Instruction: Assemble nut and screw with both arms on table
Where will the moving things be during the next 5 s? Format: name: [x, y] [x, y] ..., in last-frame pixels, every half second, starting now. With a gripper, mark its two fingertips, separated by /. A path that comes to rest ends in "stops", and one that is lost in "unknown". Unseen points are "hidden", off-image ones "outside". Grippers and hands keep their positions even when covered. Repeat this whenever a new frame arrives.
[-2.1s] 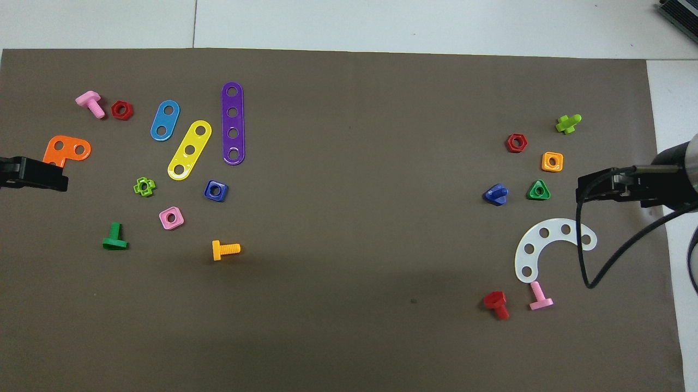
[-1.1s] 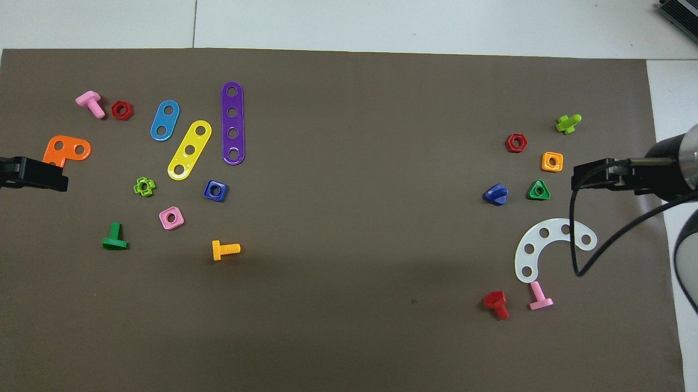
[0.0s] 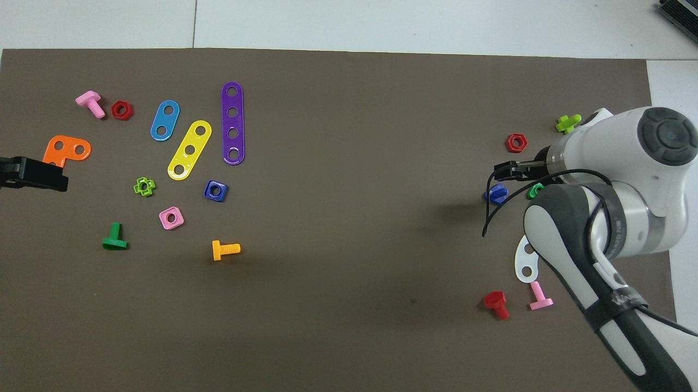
blue screw with triangular head: [496, 195] [496, 195] [496, 195] [490, 194] [453, 194] [386, 204] hidden hidden hidden [340, 217] [340, 217]
robot's left gripper: [62, 182]/outside [62, 182]/outside [62, 182]/outside [62, 182]/outside [62, 182]/outside [62, 182]/outside [62, 182]/outside [62, 182]/outside [62, 182]/[0, 181] [76, 183]/[16, 180] [173, 180]/[121, 173]
robot's right gripper: [542, 176]/[500, 175] [526, 186]/[489, 189] [519, 189]/[488, 192] [506, 190]/[499, 191] [460, 190]/[452, 189] [394, 204]/[386, 202] [365, 210]/[358, 208] [344, 214]/[337, 212] [356, 218]/[337, 213] [436, 188]/[392, 173] [565, 175]/[514, 162]

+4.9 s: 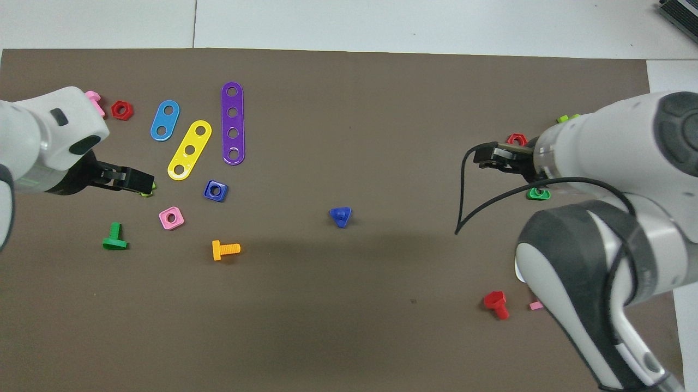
blue square nut: [216, 191] [216, 191] [216, 191] [216, 191] [216, 191] [219, 192] [232, 189] hidden hidden hidden hidden
robot's left gripper: [149, 185]/[95, 176] [227, 175]/[185, 170] [231, 184]/[200, 173] [233, 190]/[206, 176] [228, 197]/[203, 183] [226, 194]/[208, 185] [237, 192]/[220, 185] [292, 195]/[272, 194] [339, 210]/[319, 212] [356, 215]/[336, 217] [355, 214]/[336, 216]
robot's right gripper: [537, 175]/[488, 162] [620, 171]/[563, 161] [633, 174]/[575, 166] [625, 178]/[567, 170] [624, 181]/[567, 173] [626, 188]/[568, 186] stops

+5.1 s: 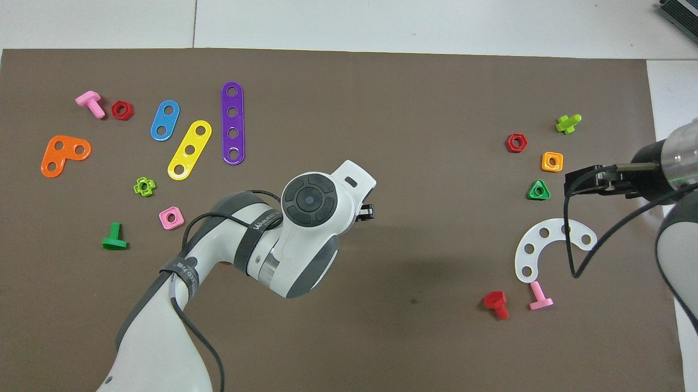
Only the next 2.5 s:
robot's left gripper: [354, 214]/[335, 216] [351, 214]/[332, 216] [352, 219]/[327, 222] [340, 197]/[299, 203] [217, 199]/[169, 203] [135, 219]/[82, 223]

